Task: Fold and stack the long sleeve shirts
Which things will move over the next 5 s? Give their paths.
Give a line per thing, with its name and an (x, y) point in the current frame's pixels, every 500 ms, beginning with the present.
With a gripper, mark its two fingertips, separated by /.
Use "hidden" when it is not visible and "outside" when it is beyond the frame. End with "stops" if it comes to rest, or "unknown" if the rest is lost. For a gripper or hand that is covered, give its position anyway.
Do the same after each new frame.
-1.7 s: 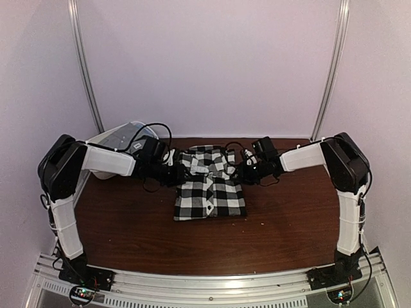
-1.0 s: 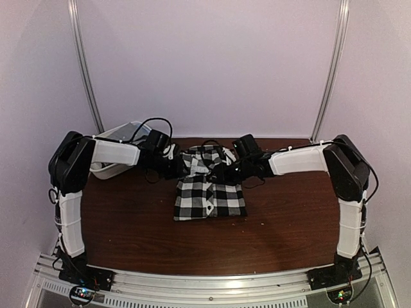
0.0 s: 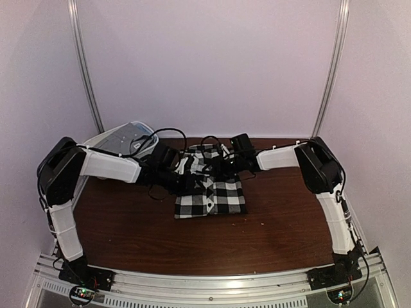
left gripper: (205, 190)/(204, 177) (197, 191)/(193, 179) (189, 196)/(185, 188) (184, 197)/(182, 193) (178, 205)/(177, 200) (174, 217)/(174, 212) (177, 218)/(176, 213) (179, 218)/(178, 213) (178, 218)/(177, 216) (177, 218)/(176, 216) (175, 221)/(174, 219)
right gripper: (202, 173)/(205, 167) (203, 181)/(206, 176) (204, 193)/(206, 188) (208, 203)/(210, 199) (225, 209)/(227, 204) (242, 214)/(243, 209) (243, 215)/(244, 210) (240, 215)/(241, 210) (240, 215)/(241, 211) stops

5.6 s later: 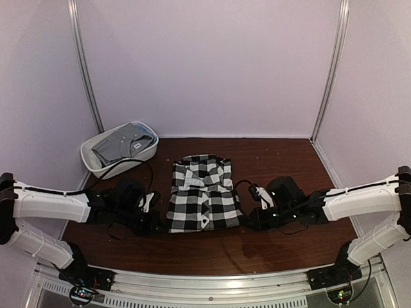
black and white plaid shirt: (203, 196) (204, 195) (205, 182) (210, 193) (212, 217) (211, 211) (212, 206) stops
left gripper: (168, 230)/(168, 227) (169, 210)/(168, 208) (177, 163)/(176, 161) (182, 182)/(181, 179) (180, 196)/(179, 194) (178, 194)/(178, 191) (179, 182)/(178, 179) (175, 177)/(174, 173) (180, 198)/(178, 194) (184, 220)/(181, 214) (183, 211)/(181, 204)
right gripper: (240, 223)/(241, 220) (241, 205)/(242, 202) (232, 163)/(232, 160) (234, 179)/(235, 176) (243, 192)/(244, 190) (240, 185)/(240, 183) (242, 180)/(243, 177) (239, 172)/(240, 168) (224, 180)/(225, 175) (209, 188)/(210, 183) (220, 204)/(222, 199)

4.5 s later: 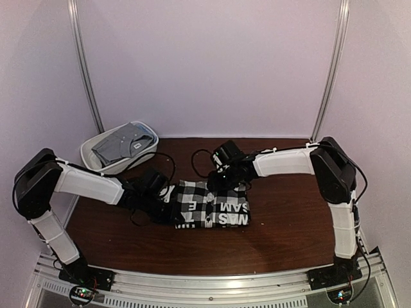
black and white plaid shirt: (212, 205) (212, 205) (212, 205) (212, 205) (212, 205) (212, 205) (211, 205) (204, 206) (188, 199) (173, 180) (169, 175)
left gripper: (184, 222)/(182, 216) (183, 210)/(181, 203) (182, 201)/(180, 192) (184, 205)/(180, 198) (185, 205)/(180, 199) (186, 206)/(181, 202) (185, 207)/(181, 206) (178, 202)/(174, 200) (166, 188)/(163, 187) (169, 161)/(167, 160) (175, 157)/(173, 155)
right gripper: (207, 189)/(209, 184) (222, 206)/(223, 201) (235, 221)/(237, 216) (238, 211)/(240, 205) (238, 202)/(241, 197) (237, 207)/(241, 204) (238, 209)/(241, 207) (232, 202)/(235, 200) (205, 194)/(208, 192) (179, 197)/(181, 194) (174, 193)/(175, 190)

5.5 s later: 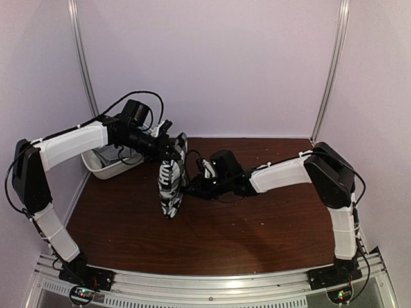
black and white plaid shirt: (173, 176) (195, 187) (213, 196) (213, 196) (213, 196) (214, 196) (220, 190) (241, 176) (266, 162) (282, 155) (285, 155)
left gripper: (180, 158)/(179, 155) (214, 171)/(214, 168) (221, 180)/(223, 176) (190, 187)/(188, 182) (185, 195)/(183, 191) (186, 199)/(184, 198) (190, 199)/(188, 196) (190, 188)/(188, 182) (189, 181)/(187, 176) (191, 182)/(189, 177) (194, 180)/(192, 175)
right gripper: (180, 191)/(183, 187) (230, 170)/(232, 167) (246, 180)/(247, 176) (241, 193)/(243, 188) (237, 196)/(241, 192) (237, 195)/(240, 193) (244, 185)/(246, 183) (260, 167)/(262, 165) (281, 155)/(282, 153) (296, 149)/(297, 146) (297, 148)/(296, 142)

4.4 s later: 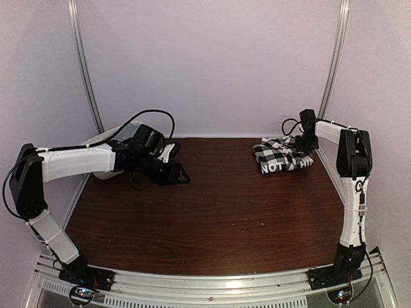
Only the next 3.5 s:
left gripper: (190, 182)/(188, 177) (193, 181)/(192, 176) (196, 173)/(195, 169) (190, 166)/(190, 162) (179, 170)/(179, 167) (170, 168)/(170, 164) (166, 162)/(166, 159) (166, 162)/(166, 159)
right gripper: (296, 149)/(297, 147) (297, 148)/(296, 143) (296, 143)/(296, 137) (268, 150)/(270, 145) (245, 166)/(246, 161) (253, 155)/(254, 150) (258, 154)/(259, 150) (258, 154)/(259, 150)

